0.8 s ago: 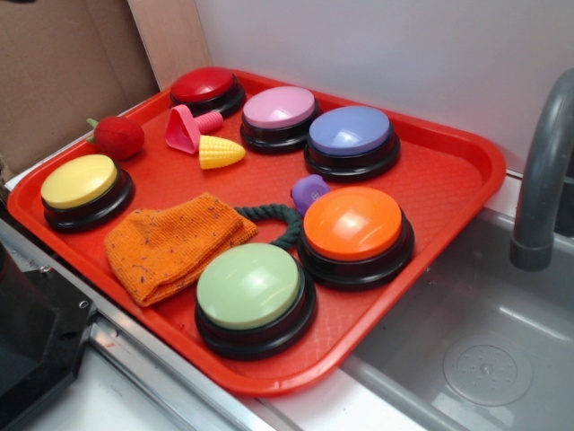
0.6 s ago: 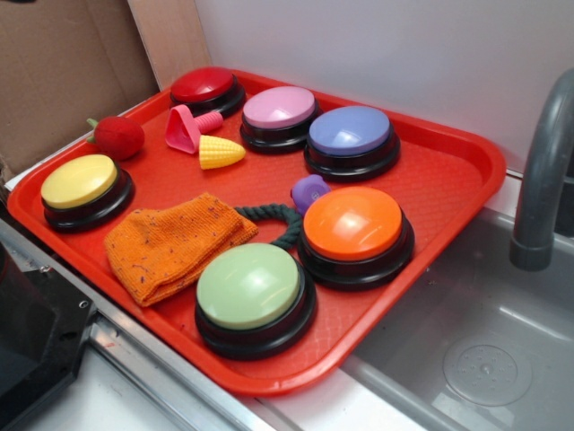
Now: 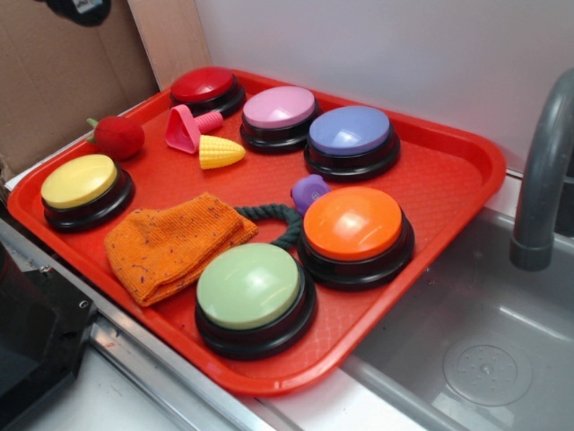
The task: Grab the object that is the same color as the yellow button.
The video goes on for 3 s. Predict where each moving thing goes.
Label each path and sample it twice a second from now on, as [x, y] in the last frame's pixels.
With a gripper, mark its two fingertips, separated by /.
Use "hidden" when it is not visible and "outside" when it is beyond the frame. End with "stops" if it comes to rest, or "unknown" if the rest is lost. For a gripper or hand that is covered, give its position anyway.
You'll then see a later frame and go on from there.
robot's right gripper: outside/[96, 17] [159, 53]/[181, 87] [200, 100]/[217, 136] [212, 122]/[230, 158] [218, 145]/[235, 181] [224, 149]/[238, 177] [214, 132]/[235, 152]

